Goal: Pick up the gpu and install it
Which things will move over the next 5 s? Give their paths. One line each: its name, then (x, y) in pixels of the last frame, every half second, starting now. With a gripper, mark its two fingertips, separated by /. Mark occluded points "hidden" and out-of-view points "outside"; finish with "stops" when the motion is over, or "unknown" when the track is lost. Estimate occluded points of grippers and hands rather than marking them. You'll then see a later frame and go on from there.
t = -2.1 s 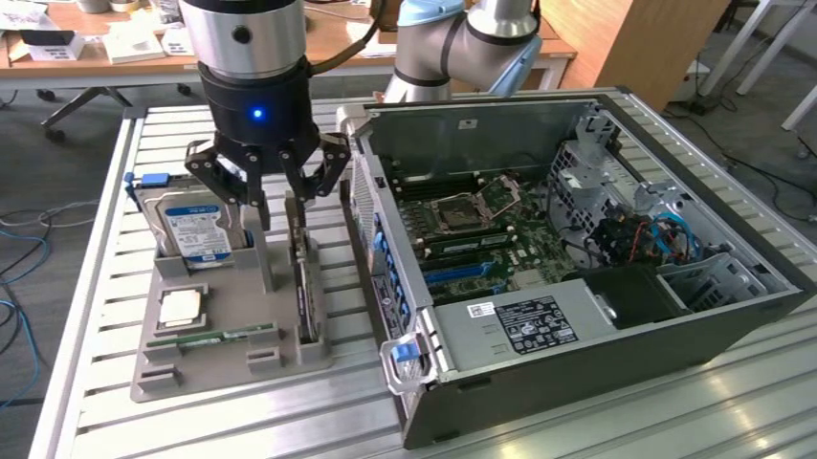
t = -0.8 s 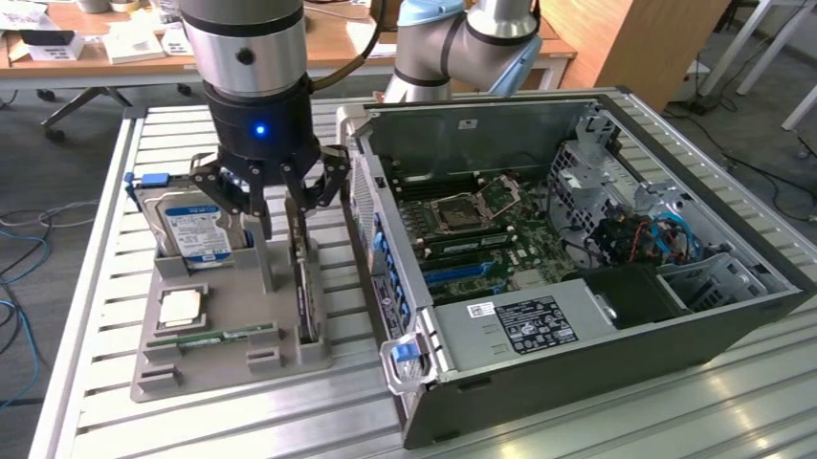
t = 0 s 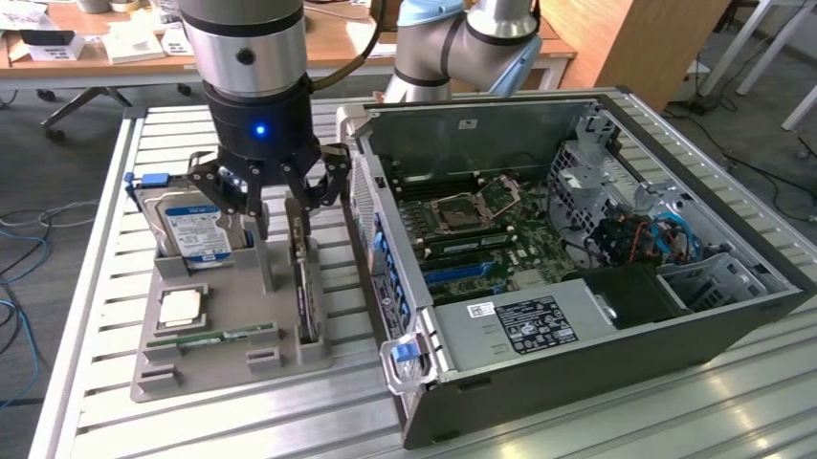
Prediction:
gripper: (306, 230)/(271, 234) (308, 231)/(269, 235) (309, 233)/(270, 237) (310, 235)/(271, 239) (310, 238)/(272, 243) (310, 240)/(272, 244) (313, 239)/(274, 244) (313, 242)/(275, 247) (313, 247)/(276, 251) (314, 251)/(277, 255) (314, 254)/(278, 258)

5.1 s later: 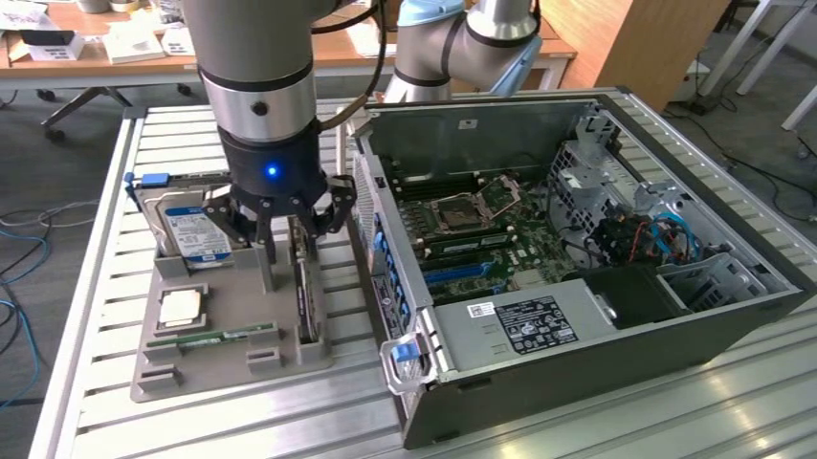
gripper: (314, 254)/(277, 258) (316, 254)/(279, 259) (317, 258)/(280, 262) (317, 261)/(281, 266) (317, 264)/(282, 269) (317, 264)/(282, 269) (317, 264)/(282, 269) (317, 264)/(282, 269) (317, 265)/(282, 269) (318, 268)/(283, 272) (318, 271)/(283, 276)

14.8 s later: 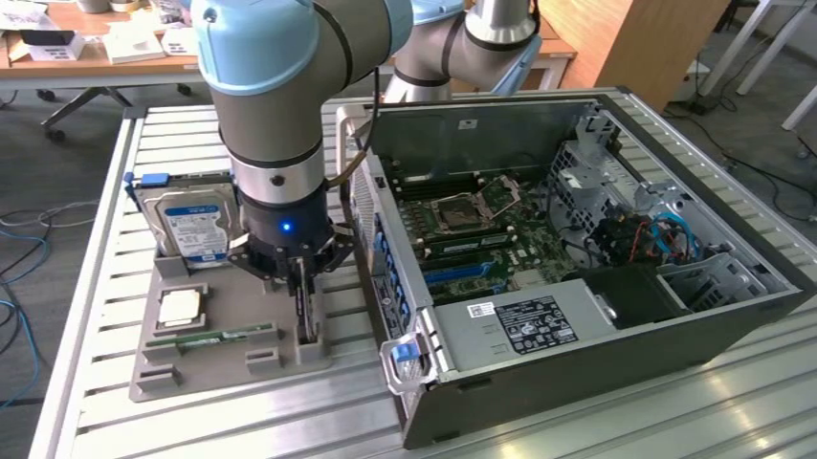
graphics card: (301, 275) (301, 275) (302, 275) (302, 275) (303, 275) (303, 275) (302, 272) (300, 265) (299, 258) (297, 250) (296, 242)
gripper: (313, 288)/(298, 290) (312, 288)/(298, 290) (312, 288)/(298, 290) (312, 288)/(298, 290) (312, 288)/(298, 290) (312, 287)/(298, 289) (312, 283)/(298, 285) (311, 276)/(296, 278) (310, 267)/(295, 270) (308, 257)/(293, 259) (307, 248)/(292, 250)

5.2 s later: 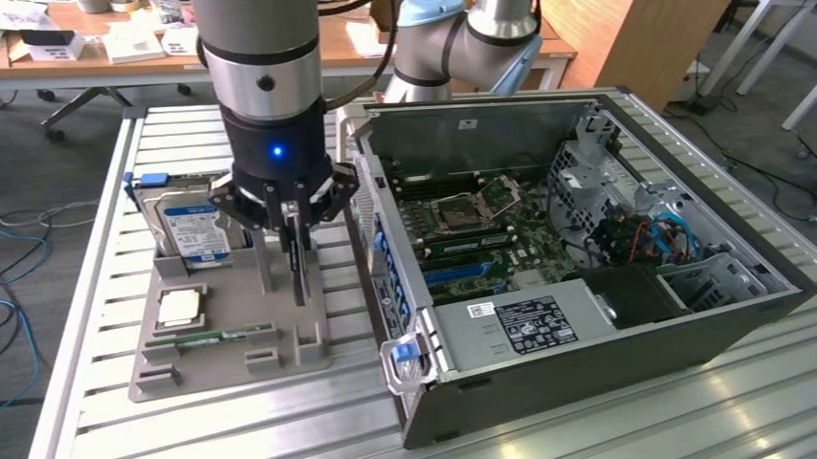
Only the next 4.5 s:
graphics card: (295, 238) (294, 232) (293, 226) (292, 221) (292, 216) (291, 210) (290, 202) (289, 193) (288, 184) (287, 175)
gripper: (307, 245)/(291, 247) (306, 238)/(290, 240) (305, 232)/(289, 234) (305, 227)/(288, 229) (304, 223)/(287, 225) (303, 217)/(286, 219) (302, 209)/(285, 211) (301, 200)/(283, 202) (300, 191)/(282, 193) (299, 182)/(280, 184)

